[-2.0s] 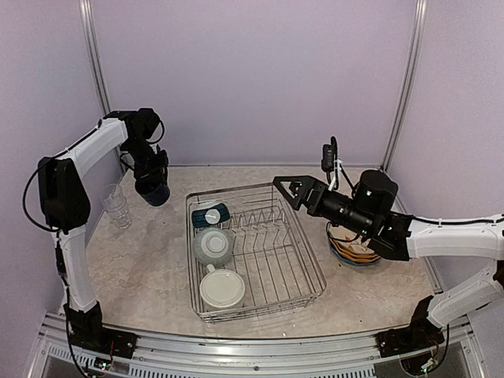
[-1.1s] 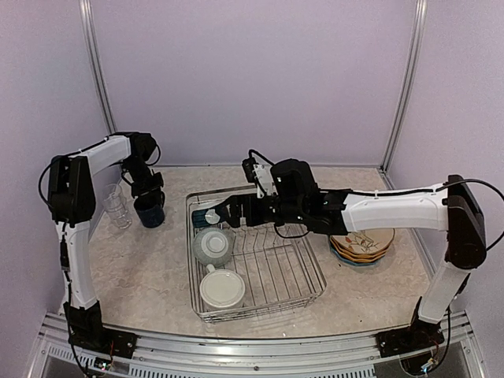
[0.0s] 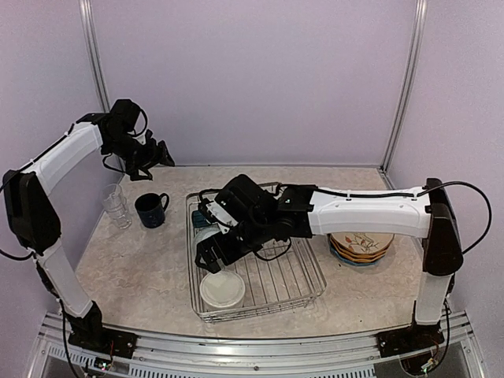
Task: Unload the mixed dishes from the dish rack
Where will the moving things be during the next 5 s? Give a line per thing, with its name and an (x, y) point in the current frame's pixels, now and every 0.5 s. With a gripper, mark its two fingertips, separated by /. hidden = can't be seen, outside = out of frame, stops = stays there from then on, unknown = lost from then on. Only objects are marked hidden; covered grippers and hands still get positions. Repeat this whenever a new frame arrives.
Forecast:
cream ribbed mug: (222, 288) (222, 288) (222, 288) (222, 288) (223, 288) (234, 287) (237, 284) (238, 271) (233, 272) (227, 276) (227, 275)
robot's left gripper: (153, 177)/(174, 165) (157, 178)/(179, 165) (157, 178)/(180, 165) (159, 179)/(183, 165) (161, 179)/(184, 164) (164, 179)/(188, 165) (165, 178)/(189, 164) (168, 178)/(194, 168) (172, 166)/(199, 155) (166, 169)/(192, 158) (165, 168)/(190, 157)
robot's right gripper: (198, 262)/(227, 247) (202, 253)/(234, 238) (203, 262)/(226, 254) (204, 268)/(222, 262) (211, 270)/(221, 267) (232, 260)/(237, 259) (235, 255)/(239, 254) (248, 240)/(251, 240) (241, 246)/(244, 245) (228, 251)/(233, 251) (221, 256)/(229, 252)

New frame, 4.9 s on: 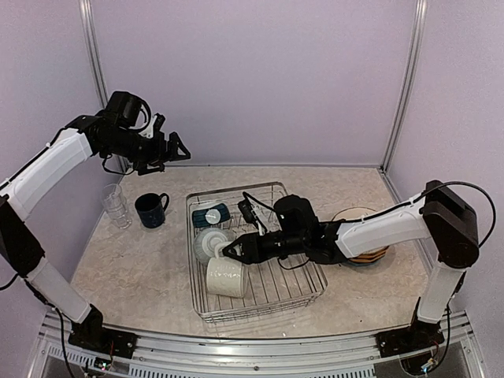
cream ribbed mug: (227, 275) (229, 276) (234, 274) (243, 260) (247, 240) (251, 236) (252, 234) (236, 233) (172, 229) (107, 244) (96, 258)
robot's left gripper: (165, 167)/(189, 156) (166, 168)/(190, 157) (174, 170)/(197, 156) (204, 199)/(217, 180) (239, 216)/(247, 203) (246, 225)/(251, 215) (252, 226)/(253, 222) (249, 226)/(250, 225) (190, 209)/(192, 208) (99, 240)/(101, 239) (101, 241)/(102, 239)
robot's right gripper: (223, 253)/(231, 251) (218, 257)/(222, 254) (229, 257)/(232, 256) (246, 231)/(248, 230) (254, 214)/(255, 213) (257, 209)/(258, 209) (258, 206)/(259, 205) (255, 201)/(262, 199) (255, 201)/(268, 200) (250, 208)/(264, 208) (252, 213)/(267, 214)

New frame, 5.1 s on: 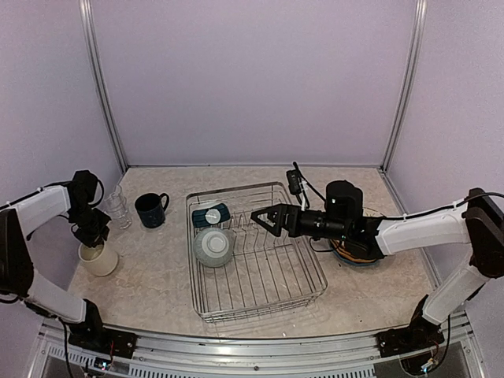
dark teal bowl with white interior: (210, 214) (210, 214) (210, 214) (210, 214) (210, 214) (210, 214) (210, 214) (210, 213) (210, 211) (214, 207) (217, 201)
robot's left gripper: (102, 242)/(104, 240) (95, 239)/(107, 223) (98, 155)/(113, 128) (126, 152)/(142, 131) (124, 153)/(140, 135) (126, 156)/(142, 138) (127, 156)/(142, 137) (127, 157)/(142, 137) (128, 157)/(142, 138) (131, 161)/(145, 141) (134, 164)/(148, 143)
robot's right gripper: (253, 215)/(268, 215) (251, 218)/(270, 217) (240, 216)/(264, 195) (240, 224)/(246, 188) (229, 217)/(223, 182) (224, 226)/(214, 195) (218, 227)/(210, 200) (214, 226)/(207, 204) (213, 223)/(208, 203) (214, 220)/(214, 199) (219, 205)/(227, 185)

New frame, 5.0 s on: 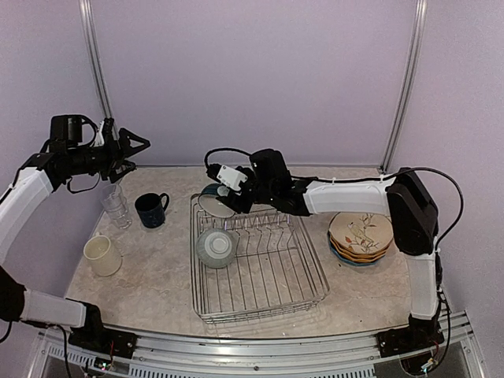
dark teal bowl with white interior: (217, 201) (215, 211) (215, 211) (215, 211) (217, 211) (224, 209) (234, 208) (226, 198) (228, 185) (286, 138) (336, 174)
pale green bowl: (216, 248) (216, 248) (216, 248) (216, 248) (217, 249) (226, 251) (237, 253) (235, 248) stops
wire dish rack: (255, 253) (255, 253) (255, 253) (255, 253) (257, 253) (266, 254) (278, 255) (275, 252) stops
robot's left gripper: (135, 164)/(148, 144) (143, 170)/(155, 149) (145, 171)/(156, 149) (146, 171)/(158, 149) (146, 171)/(158, 149) (146, 171)/(157, 149) (146, 172)/(158, 150) (147, 173)/(159, 151) (150, 176)/(162, 154) (151, 178)/(163, 155) (154, 179)/(166, 157)
robot's right gripper: (218, 199)/(227, 179) (226, 165)/(234, 158) (217, 187)/(237, 166) (219, 203)/(230, 187) (227, 194)/(228, 193) (235, 195)/(236, 194) (244, 191)/(245, 190) (238, 182)/(239, 181) (241, 168)/(242, 167) (302, 127)/(303, 127) (350, 178)/(352, 178)

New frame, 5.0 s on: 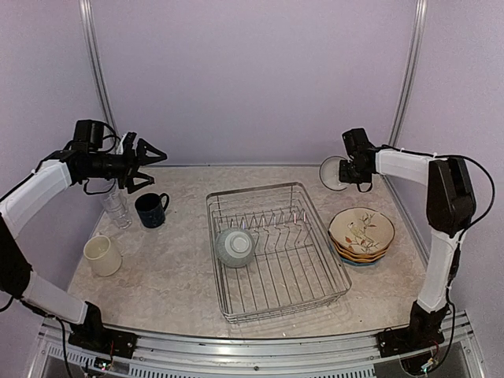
dark teal bowl with white interior: (335, 173) (338, 184) (341, 186) (341, 187) hidden (341, 187) stops
pale green bowl: (235, 247) (235, 247) (235, 247) (235, 247) (235, 247) (235, 247) (235, 247) (235, 247) (237, 247) (244, 262) (244, 267)
robot's left gripper: (154, 179)/(166, 157) (155, 181)/(168, 158) (156, 181)/(169, 159) (157, 182)/(170, 160) (157, 182)/(170, 160) (182, 201)/(198, 181) (193, 221)/(213, 204) (197, 234)/(216, 218) stops
robot's right gripper: (351, 176)/(352, 176) (352, 190)/(357, 190) (347, 183)/(364, 184) (335, 166)/(361, 168) (265, 179)/(292, 177) (234, 226)/(255, 214) (238, 240)/(257, 227) (241, 249)/(262, 236) (243, 256)/(264, 247) (263, 282)/(284, 272) (271, 269)/(301, 258)

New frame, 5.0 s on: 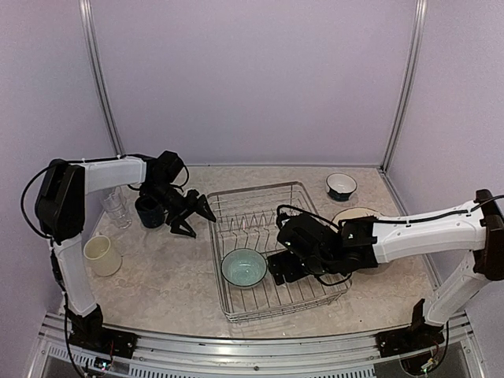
pale green bowl: (244, 268) (244, 268) (242, 267) (250, 249) (283, 210) (345, 179) (389, 172) (379, 169) (360, 165) (347, 172) (339, 176)
robot's left gripper: (196, 235)/(215, 221) (189, 222)/(210, 208) (187, 215)/(208, 200) (183, 209)/(203, 195) (181, 199)/(198, 183) (180, 192)/(196, 176) stops
robot's right gripper: (269, 268)/(299, 257) (255, 256)/(280, 250) (253, 264)/(259, 263) (264, 243)/(266, 242) (295, 204)/(298, 203) (365, 167)/(367, 167) (401, 193)/(403, 194) (386, 174)/(387, 175) (360, 170)/(362, 171) (351, 175)/(353, 176) (350, 179)/(354, 180)

